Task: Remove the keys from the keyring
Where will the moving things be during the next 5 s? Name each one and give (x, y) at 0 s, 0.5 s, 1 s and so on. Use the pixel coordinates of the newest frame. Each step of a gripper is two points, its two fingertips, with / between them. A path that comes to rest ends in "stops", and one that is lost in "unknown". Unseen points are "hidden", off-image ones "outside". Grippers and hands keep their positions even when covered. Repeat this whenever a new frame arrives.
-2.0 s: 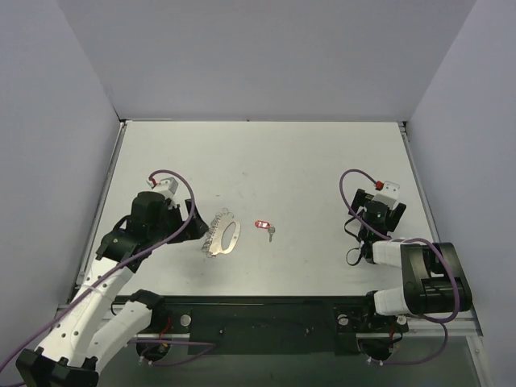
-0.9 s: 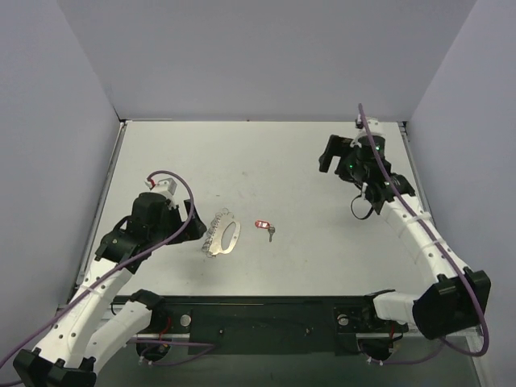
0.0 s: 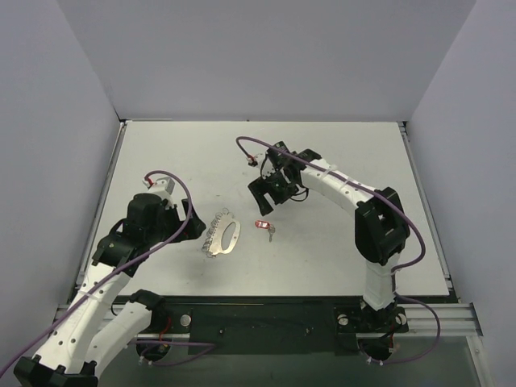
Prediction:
key with red tag: (266, 228) (266, 228) (266, 228) (266, 229) (267, 230) (265, 231) (267, 232) (261, 228) (255, 226) (246, 235) (239, 227)
robot's left gripper: (179, 228)/(203, 225) (176, 226)/(200, 223) (176, 226)/(200, 223) (175, 226)/(199, 222) (175, 226)/(198, 222) (175, 226)/(198, 222) (176, 226)/(200, 222) (180, 224)/(203, 222) (200, 220)/(217, 218) (209, 216)/(218, 225) (228, 224)/(233, 239)
robot's right gripper: (263, 215)/(279, 202) (256, 224)/(268, 210) (256, 226)/(266, 213) (257, 230)/(265, 220) (259, 227)/(262, 223) (259, 225)/(260, 224) (260, 227)/(261, 226) (260, 220)/(261, 219) (250, 223)/(251, 222) (245, 226)/(246, 225) (236, 216)/(238, 216)

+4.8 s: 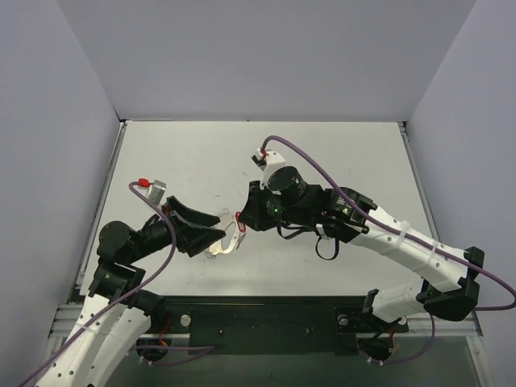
key with red tag: (240, 228) (236, 226) (231, 225) (225, 229) (219, 232) (219, 232) (218, 232) (216, 234) (215, 242) (204, 225) (194, 210)
robot's left gripper: (219, 218)/(224, 231) (234, 227)/(240, 243) (231, 224)/(237, 239) (228, 226)/(233, 241) (228, 232)/(230, 239) (228, 235)/(229, 238) (227, 233)/(229, 239) (227, 234)/(228, 237) (227, 236)/(227, 236) (213, 218)/(213, 218) (199, 197)/(199, 197)
robot's right gripper: (239, 219)/(241, 218) (233, 215)/(234, 214) (229, 217)/(230, 216) (222, 225)/(224, 224) (218, 229)/(219, 228) (217, 228)/(219, 227) (217, 229)/(218, 228) (215, 230)/(217, 229) (206, 234)/(221, 223) (234, 214)/(247, 208) (216, 208)/(222, 203)

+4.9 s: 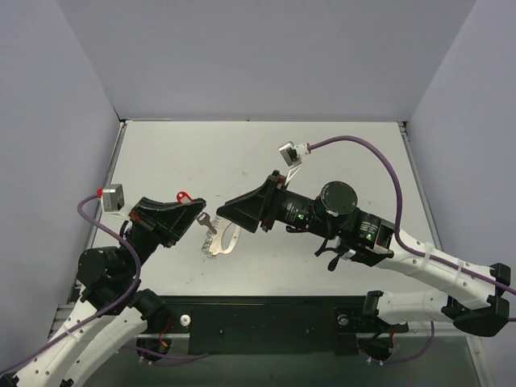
key with red tag: (196, 210) (183, 204) (177, 202) stops
robot's left gripper: (202, 200)/(202, 200) (186, 191)/(186, 191) (180, 189)/(180, 189) stops
robot's right gripper: (219, 208)/(225, 203) (203, 205)/(207, 201) (190, 204)/(193, 201) (182, 203)/(185, 201) (175, 205)/(177, 204) stops

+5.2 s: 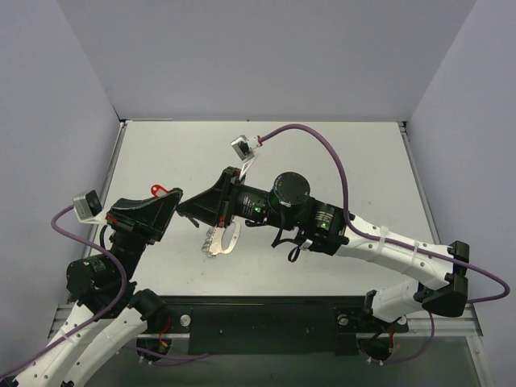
key with red tag: (174, 204) (189, 221) (245, 211) (265, 218) (262, 233) (236, 252) (223, 257) (222, 251) (223, 248) (221, 247) (218, 245)
robot's left gripper: (178, 190)/(178, 190) (184, 186)/(181, 194) (172, 200)/(182, 209) (185, 210)/(207, 216) (193, 225)/(215, 231) (204, 231)/(216, 238) (212, 226)/(216, 231) (211, 224)/(214, 228) (211, 224)/(212, 227) (206, 222)/(208, 228) (204, 222)/(205, 227)
robot's right gripper: (178, 207)/(179, 206) (185, 211)/(186, 211) (241, 204)/(242, 203) (265, 210)/(267, 210) (267, 227)/(269, 227) (232, 242)/(233, 242) (216, 246)/(216, 246) (216, 243)/(216, 242) (215, 239)/(216, 239) (214, 238)/(214, 237) (212, 234)/(212, 233)

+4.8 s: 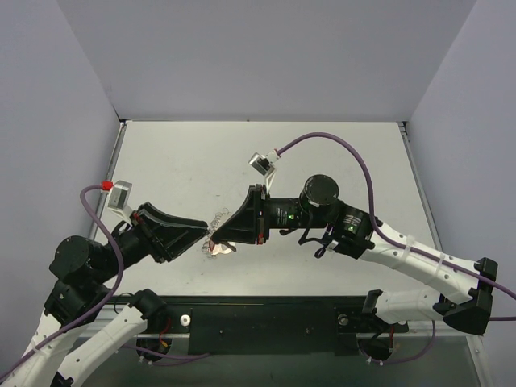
key with red tag: (219, 245) (216, 244) (216, 244) (217, 246) (221, 252) (225, 259) (228, 270) (226, 270) (227, 267) (228, 264) (224, 263)
robot's left gripper: (206, 223)/(207, 228) (204, 223)/(204, 227) (203, 220)/(203, 225) (205, 223)/(205, 225) (207, 228)/(207, 228) (215, 245)/(215, 245) (220, 256)/(220, 256) (215, 241)/(220, 255) (206, 236)/(209, 247) (211, 234)/(211, 240) (212, 237)/(212, 242)
robot's right gripper: (213, 235)/(213, 234) (210, 234)/(210, 234) (209, 235)/(209, 234) (208, 232)/(208, 231) (210, 237)/(210, 236) (218, 253)/(219, 252) (221, 267)/(221, 265) (219, 267)/(220, 265) (222, 262)/(223, 261) (221, 260)/(221, 259) (217, 257)/(218, 256)

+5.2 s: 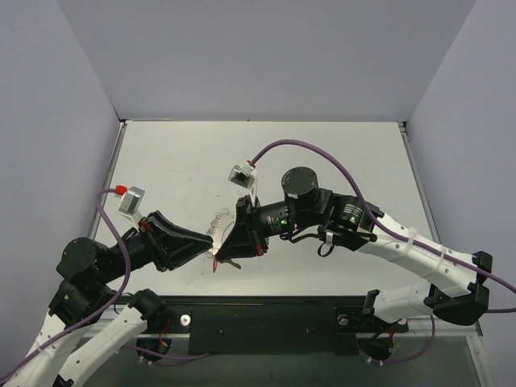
key with red tag: (223, 263) (220, 258) (219, 258) (227, 270) (226, 267) (221, 255) (215, 244) (215, 238) (213, 235) stops
robot's left gripper: (212, 238)/(212, 241) (211, 238)/(211, 240) (211, 240)/(211, 240) (220, 255)/(220, 255) (222, 257)/(222, 257) (217, 239)/(217, 239) (210, 229)/(210, 229) (207, 221)/(207, 221) (205, 217)/(205, 217) stops
robot's right gripper: (217, 256)/(217, 255) (213, 252)/(214, 251) (212, 252)/(213, 251) (219, 268)/(219, 266) (220, 270)/(221, 269) (208, 257)/(215, 246) (213, 231)/(219, 222) (209, 225)/(212, 220) (206, 224)/(208, 220) (203, 225)/(205, 222) (203, 224)/(204, 224)

